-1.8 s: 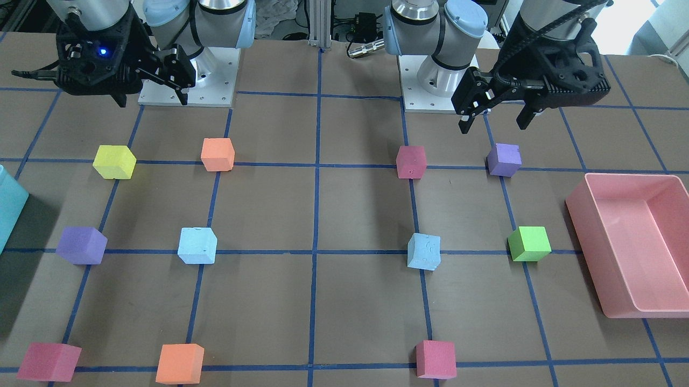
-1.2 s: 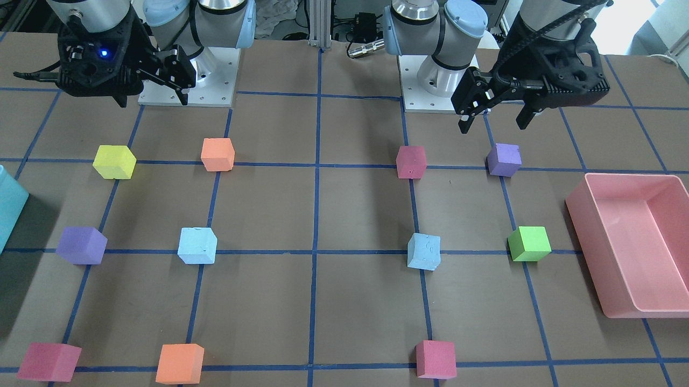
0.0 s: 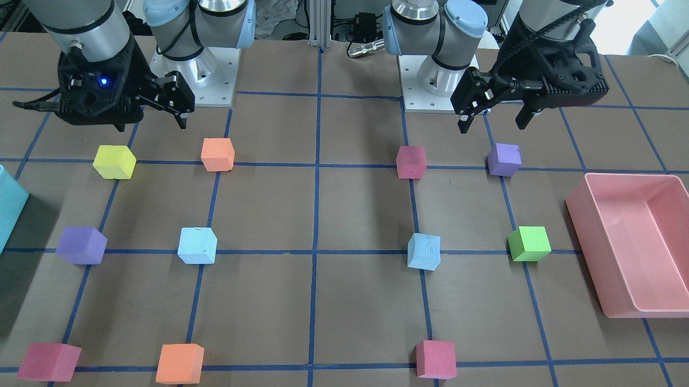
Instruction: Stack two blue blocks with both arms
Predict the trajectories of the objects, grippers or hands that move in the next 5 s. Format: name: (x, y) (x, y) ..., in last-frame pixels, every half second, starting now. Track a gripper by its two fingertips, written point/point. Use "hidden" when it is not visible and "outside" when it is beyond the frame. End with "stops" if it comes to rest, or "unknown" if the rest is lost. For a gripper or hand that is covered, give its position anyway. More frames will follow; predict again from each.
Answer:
light blue block: (197, 245) (197, 245) (197, 245) (197, 245) (197, 245) (208, 236) (220, 226) (268, 205) (307, 194) (317, 195) (317, 195)
robot's left gripper: (516, 126)/(464, 130) (516, 126)/(463, 130) (515, 126)/(463, 130) (515, 126)/(463, 130) (515, 126)/(462, 130) (515, 126)/(462, 130) (515, 126)/(462, 130) (516, 127)/(464, 130) (512, 158)/(460, 161) (501, 210)/(452, 213) (473, 238)/(430, 239)
robot's right gripper: (183, 126)/(126, 128) (187, 150)/(132, 153) (195, 202)/(144, 205) (206, 232)/(160, 235) (216, 243)/(174, 243) (216, 249)/(183, 249) (220, 239)/(195, 239) (286, 202)/(262, 201) (322, 197)/(300, 196) stops

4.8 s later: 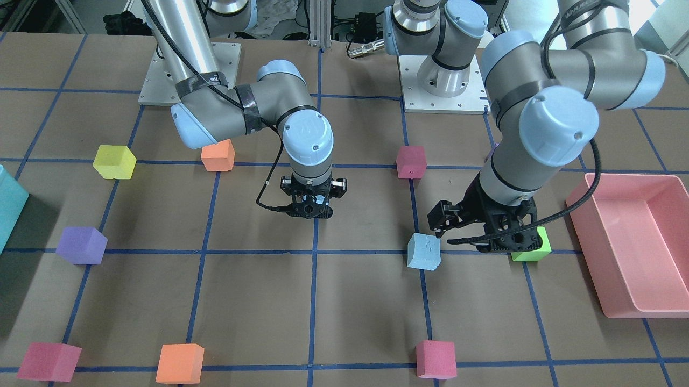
light blue block: (424, 252) (424, 252) (424, 252) (424, 252) (424, 253) (424, 255) (415, 251) (394, 236) (365, 212) (337, 188) (319, 175)
robot's left gripper: (485, 230)/(440, 232) (461, 247)/(420, 247) (453, 249)/(414, 250) (447, 245)/(409, 245) (445, 243)/(407, 243) (437, 243)/(412, 243) (430, 245)/(411, 244) (389, 214)/(370, 213) (346, 184)/(327, 184) (333, 176)/(314, 175) (330, 173)/(311, 173)
robot's right gripper: (326, 199)/(305, 198) (327, 200)/(306, 198) (330, 200)/(309, 198) (329, 199)/(306, 197) (328, 202)/(290, 198) (293, 197)/(248, 190) (234, 161)/(183, 159) (210, 130)/(156, 129) (201, 133)/(147, 132) (193, 136)/(138, 134) (185, 137)/(130, 134)

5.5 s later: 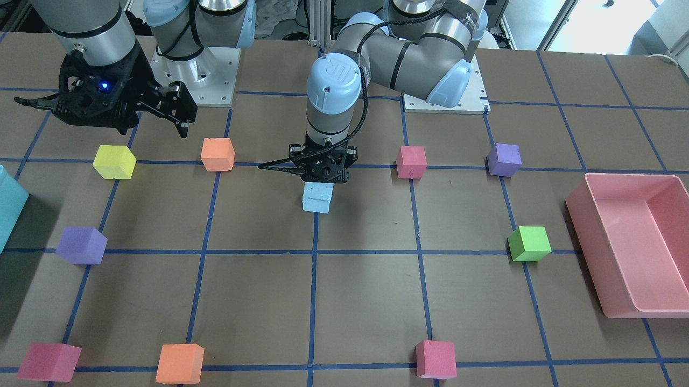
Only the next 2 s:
robot's left gripper: (330, 173)/(311, 172) (336, 172)/(305, 171) (342, 173)/(302, 170) (395, 169)/(349, 166) (471, 146)/(419, 143)

